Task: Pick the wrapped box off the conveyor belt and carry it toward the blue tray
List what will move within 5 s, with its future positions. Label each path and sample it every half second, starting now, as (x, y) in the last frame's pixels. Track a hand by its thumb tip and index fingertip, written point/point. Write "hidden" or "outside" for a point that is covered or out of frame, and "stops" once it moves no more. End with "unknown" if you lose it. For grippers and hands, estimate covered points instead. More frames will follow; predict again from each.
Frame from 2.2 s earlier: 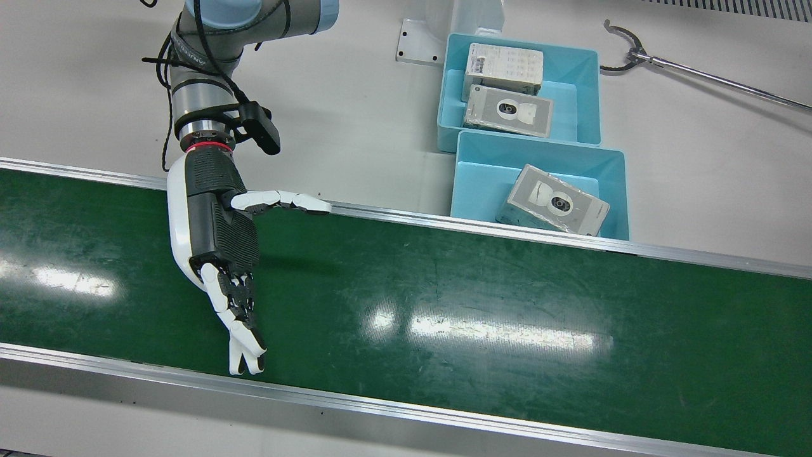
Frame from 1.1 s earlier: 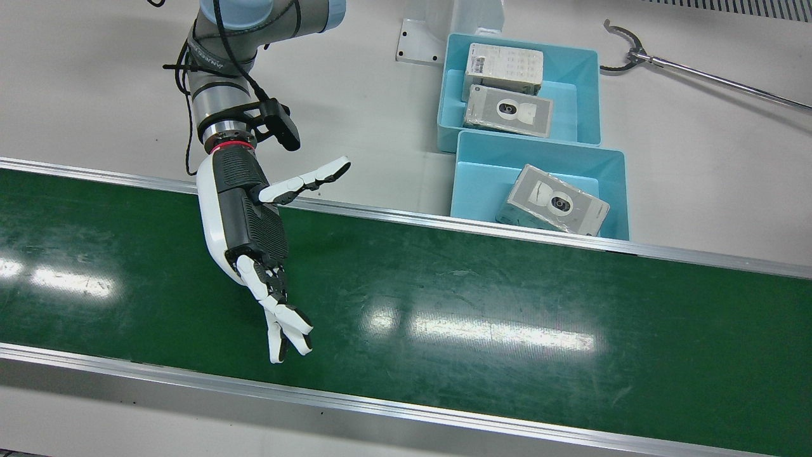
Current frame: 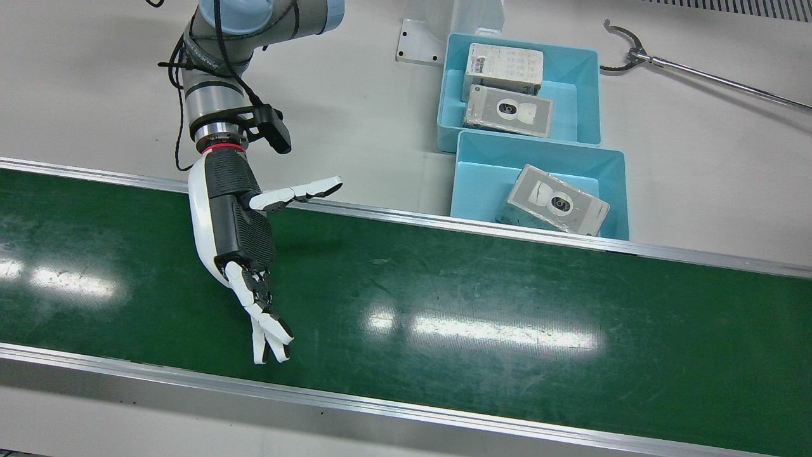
plastic-wrapped white box: hidden hidden (811, 352) (810, 348) (793, 342) (756, 336) (717, 330) (674, 324) (631, 318) (588, 311) (545, 305)
five-fingered robot hand: (341, 183)/(292, 339) (336, 180)/(283, 343) (330, 176)/(275, 347) (333, 176)/(281, 345) (340, 178)/(290, 341) (339, 179)/(290, 341) (338, 179)/(289, 341) (337, 180)/(289, 341) (336, 180)/(288, 341) (335, 187)/(286, 344) (334, 193)/(283, 347)

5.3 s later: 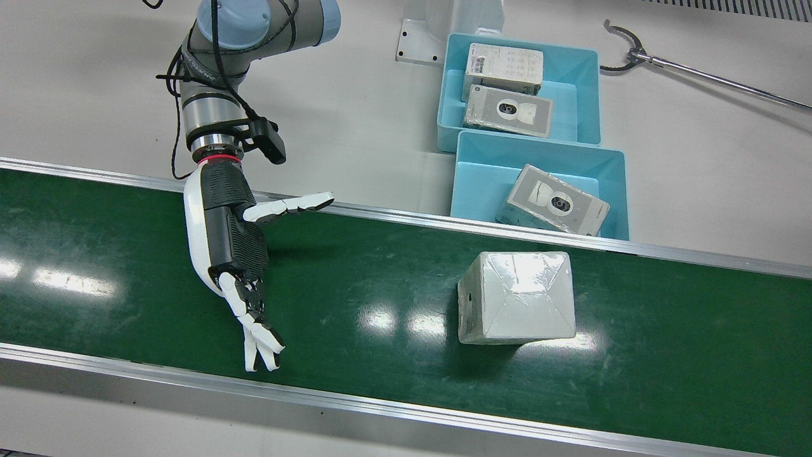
plastic-wrapped white box: (515, 301) (469, 294) (423, 287) (378, 281) (338, 274) (321, 262) (412, 214) (503, 167) (586, 127) (620, 128) (653, 128)
five-fingered robot hand: (334, 198)/(282, 349) (333, 202)/(285, 351) (332, 206)/(288, 353) (339, 207)/(295, 356) (333, 213)/(304, 340) (335, 213)/(327, 314) (396, 174)/(424, 267) (457, 134)/(521, 219) (518, 99)/(608, 180) (575, 90)/(626, 189) (631, 81)/(644, 197)

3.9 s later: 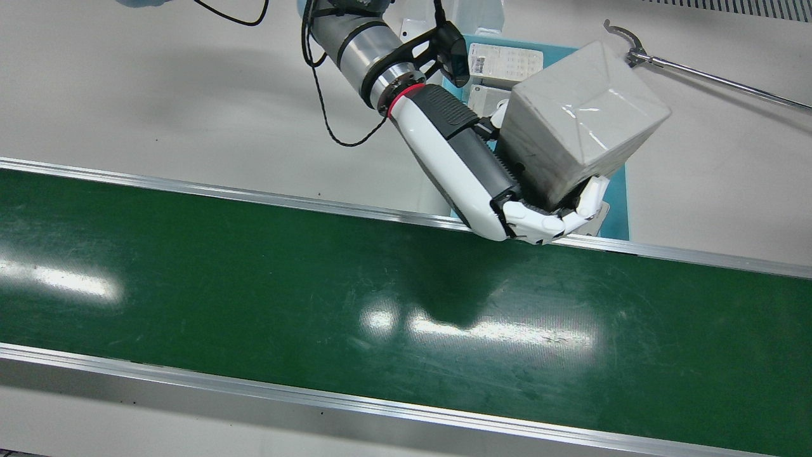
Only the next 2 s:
plastic-wrapped white box: (581, 127) (615, 128) (649, 128) hidden hidden
five-fingered robot hand: (510, 100)/(605, 179) (567, 91)/(623, 188) (623, 82)/(642, 196) (650, 61)/(680, 189) (668, 37)/(723, 177)

